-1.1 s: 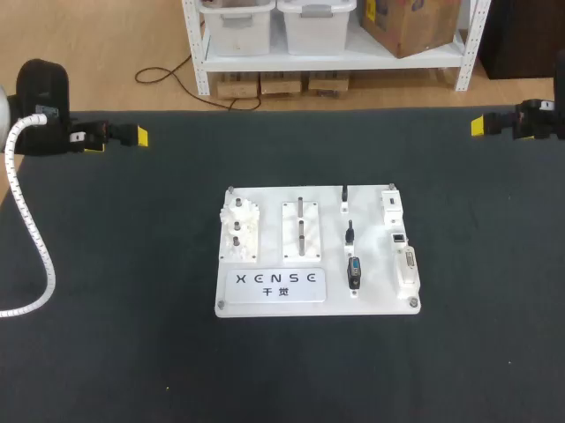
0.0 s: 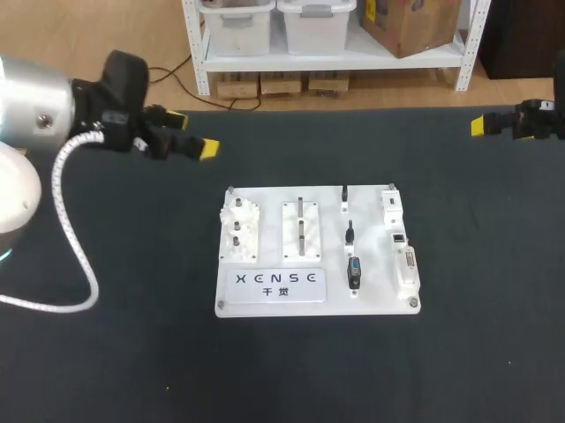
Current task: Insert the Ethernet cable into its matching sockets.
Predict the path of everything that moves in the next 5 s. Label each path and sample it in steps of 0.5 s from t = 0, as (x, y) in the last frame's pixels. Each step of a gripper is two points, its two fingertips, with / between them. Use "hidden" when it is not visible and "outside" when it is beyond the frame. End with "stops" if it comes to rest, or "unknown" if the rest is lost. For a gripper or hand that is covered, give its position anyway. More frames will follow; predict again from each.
robot's left gripper: (185, 132)/(214, 154) (232, 148)/(241, 191) (246, 176)/(250, 220) (253, 195)/(256, 239) stops
robot's right gripper: (471, 139)/(510, 142) (471, 139)/(510, 142) (471, 139)/(510, 142) (471, 139)/(510, 142) (471, 139)/(510, 142) (423, 153)/(463, 152) (356, 196)/(404, 193) (333, 229)/(385, 220) (330, 241)/(382, 231) (330, 242)/(370, 237) (345, 241)/(352, 240)

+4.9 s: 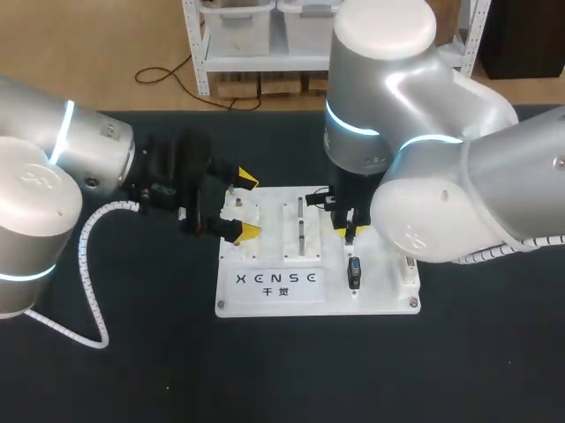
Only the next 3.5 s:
black Ethernet cable plug: (350, 234) (353, 228) (380, 219) (398, 220) (402, 222) (402, 224) stops
robot's right gripper: (344, 241)/(353, 240) (347, 237)/(354, 236) (373, 226)/(380, 225) (393, 228)/(401, 228) (396, 231)/(403, 231) (395, 232)/(402, 231) (395, 234)/(403, 234) (395, 237)/(403, 236)

